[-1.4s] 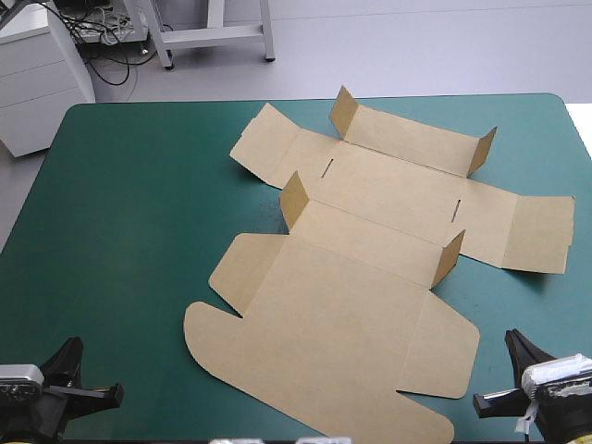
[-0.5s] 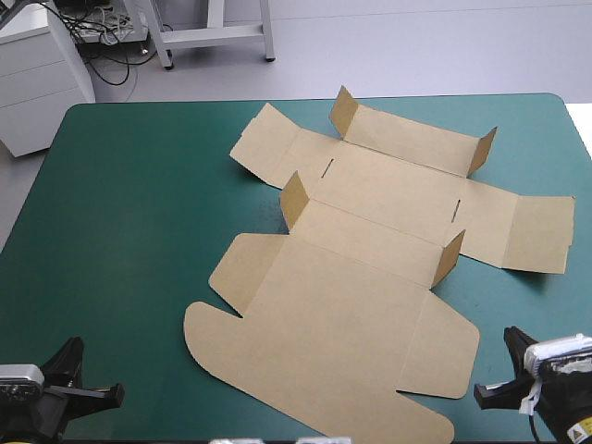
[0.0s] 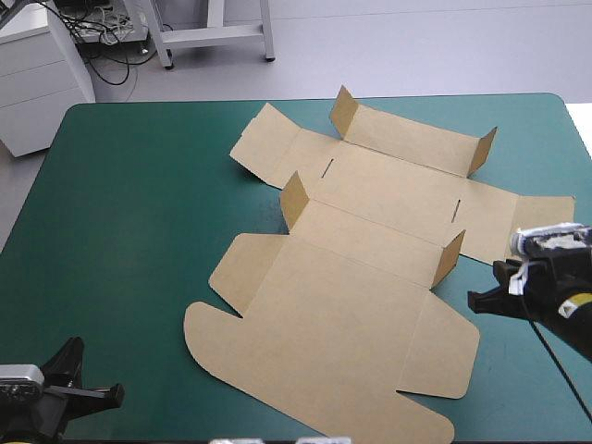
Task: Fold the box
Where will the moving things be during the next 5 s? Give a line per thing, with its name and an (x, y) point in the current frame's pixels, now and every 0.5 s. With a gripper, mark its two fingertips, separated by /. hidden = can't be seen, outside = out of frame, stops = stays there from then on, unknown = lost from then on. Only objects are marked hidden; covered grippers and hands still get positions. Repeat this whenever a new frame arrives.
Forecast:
brown cardboard box: (368, 266) (368, 266) (368, 266) (368, 266) (365, 260) (359, 258) (351, 260) (337, 265) (311, 277) (304, 283) (305, 284)
right gripper: (495, 265)/(509, 261) (475, 259)/(494, 259) (456, 254)/(478, 257) (437, 248)/(463, 255) (441, 223)/(455, 226) (432, 202)/(437, 202) (403, 187)/(407, 185) (364, 180)/(367, 176) (315, 195)/(315, 189) (304, 200)/(304, 194) (294, 211)/(300, 182)

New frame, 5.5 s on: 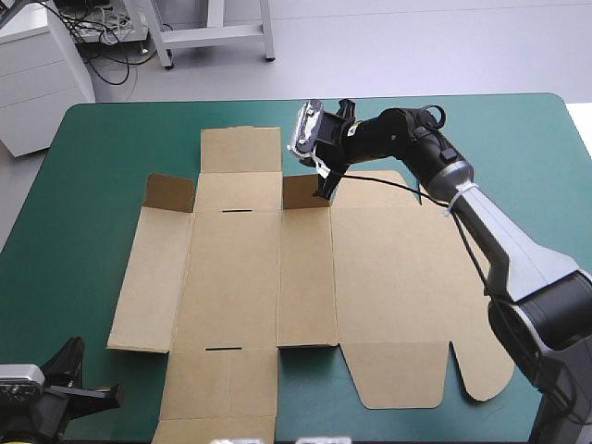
left gripper: (72, 339)/(79, 339) (72, 339)/(79, 339) (72, 339)/(79, 339) (71, 327)/(77, 327) (65, 277)/(72, 279) (88, 239)/(94, 242) (144, 225)/(150, 229) (164, 202)/(170, 206) (124, 189)/(142, 211) (123, 247)/(143, 249) (137, 288)/(158, 284)
right gripper: (307, 180)/(309, 158) (422, 162)/(441, 160) (481, 195)/(489, 195) (484, 250)/(491, 248) (493, 277)/(499, 275) (498, 294)/(504, 291) (498, 295)/(504, 292) (497, 297)/(503, 294) (494, 303)/(500, 300) (495, 295)/(501, 292) (496, 293)/(502, 290)

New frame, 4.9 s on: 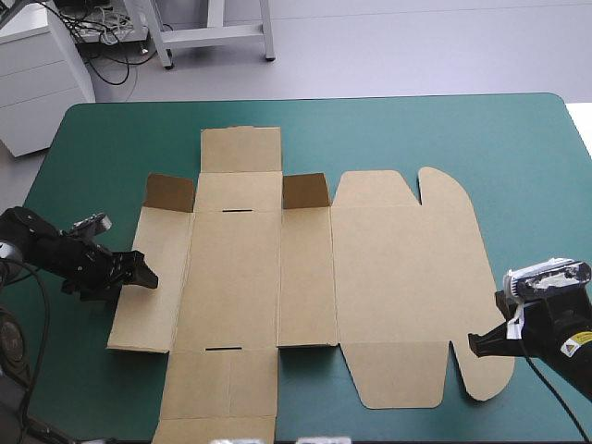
brown cardboard box: (305, 284) (306, 283) (311, 283) (305, 258) (312, 245) (337, 250) (341, 275) (332, 293) (327, 296) stops
left gripper: (135, 288)/(156, 283) (149, 293)/(170, 288) (162, 302)/(176, 298) (164, 268)/(170, 266) (185, 216)/(191, 216) (227, 170)/(231, 173) (273, 162)/(276, 167) (280, 183)/(281, 189) (276, 191)/(277, 196) (275, 195)/(276, 201) (274, 199)/(275, 205)
right gripper: (496, 293)/(502, 290) (496, 292)/(502, 289) (496, 290)/(502, 288) (496, 291)/(502, 288) (496, 289)/(503, 286) (497, 285)/(503, 283) (498, 278)/(504, 275) (499, 272)/(506, 269) (498, 264)/(505, 261) (489, 228)/(496, 227) (479, 193)/(486, 192)

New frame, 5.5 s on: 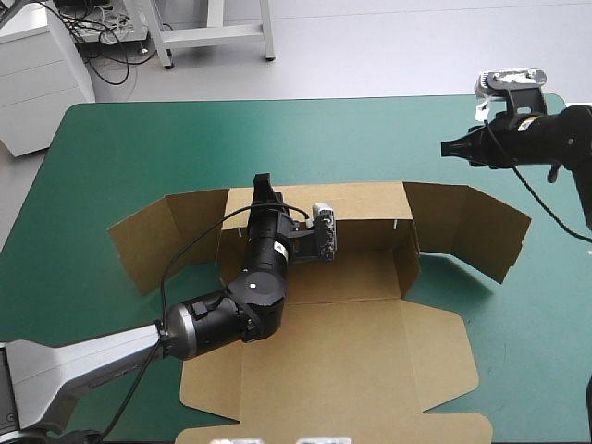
left gripper: (273, 203)/(274, 209) (273, 203)/(274, 209) (273, 203)/(274, 209) (273, 203)/(274, 209) (273, 203)/(274, 209) (273, 203)/(274, 209) (273, 203)/(274, 209) (272, 203)/(273, 209) (277, 193)/(277, 221) (296, 200)/(292, 248) (320, 221)/(316, 266)
right gripper: (470, 158)/(477, 158) (450, 176)/(460, 177) (440, 201)/(452, 202) (430, 232)/(446, 242) (406, 247)/(430, 265) (390, 249)/(421, 262) (375, 251)/(411, 259) (384, 240)/(410, 244) (394, 228)/(409, 229) (398, 222)/(410, 222) (400, 220)/(411, 220)

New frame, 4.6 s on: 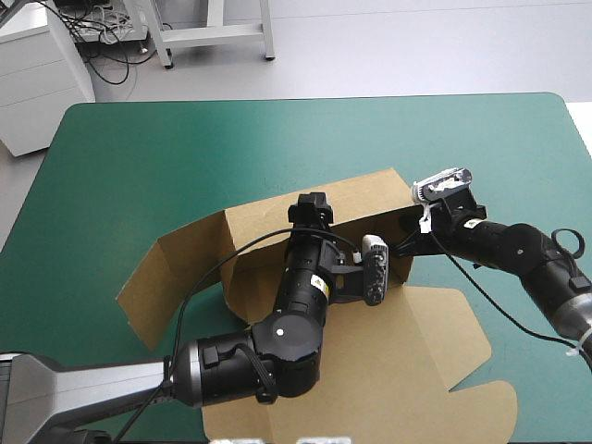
brown cardboard box: (325, 300) (324, 300) (330, 296) (337, 292) (344, 288) (344, 291) (337, 287) stops
left gripper: (302, 206)/(298, 256) (327, 227)/(323, 270) (265, 200)/(265, 230) (202, 171)/(204, 189) (139, 143)/(144, 148) (109, 155)/(115, 159) (105, 159)/(111, 163) (98, 156)/(103, 159) (96, 158)/(102, 161) (94, 161)/(100, 165) (93, 163)/(99, 167)
right gripper: (400, 220)/(411, 220) (400, 220)/(411, 220) (408, 213)/(418, 213) (416, 206)/(425, 206) (424, 199)/(432, 199) (409, 190)/(416, 190) (387, 179)/(395, 178) (376, 166)/(391, 165) (392, 149)/(405, 150) (387, 180)/(406, 176) (388, 197)/(408, 191)

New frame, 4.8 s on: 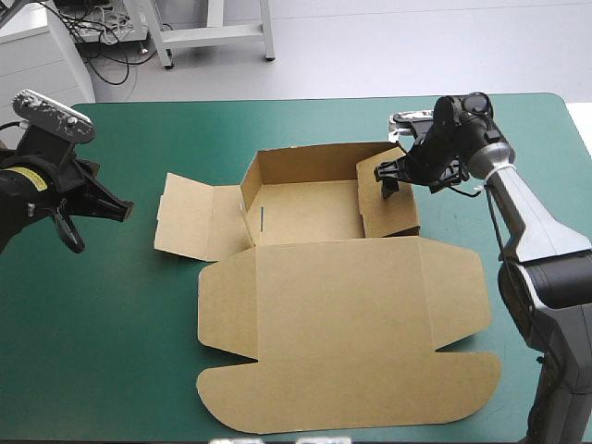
brown cardboard box: (333, 287) (338, 287) (343, 287) (374, 261) (422, 219) (415, 216) (391, 217) (381, 210) (372, 203) (364, 197) (361, 195)
left gripper: (93, 163)/(99, 166) (93, 164)/(99, 167) (93, 164)/(99, 168) (76, 166)/(81, 170) (46, 169)/(52, 173) (80, 191)/(86, 195) (153, 214)/(156, 218) (182, 195)/(184, 199) (209, 174)/(211, 180) (231, 158)/(232, 165) (232, 157)/(233, 165)
right gripper: (385, 196)/(407, 190) (392, 198)/(409, 193) (399, 199)/(411, 196) (451, 171)/(460, 169) (530, 123)/(540, 122) (531, 118)/(540, 117) (505, 111)/(514, 109) (488, 104)/(497, 102) (471, 96)/(480, 95) (453, 91)/(462, 89) (430, 91)/(439, 89)

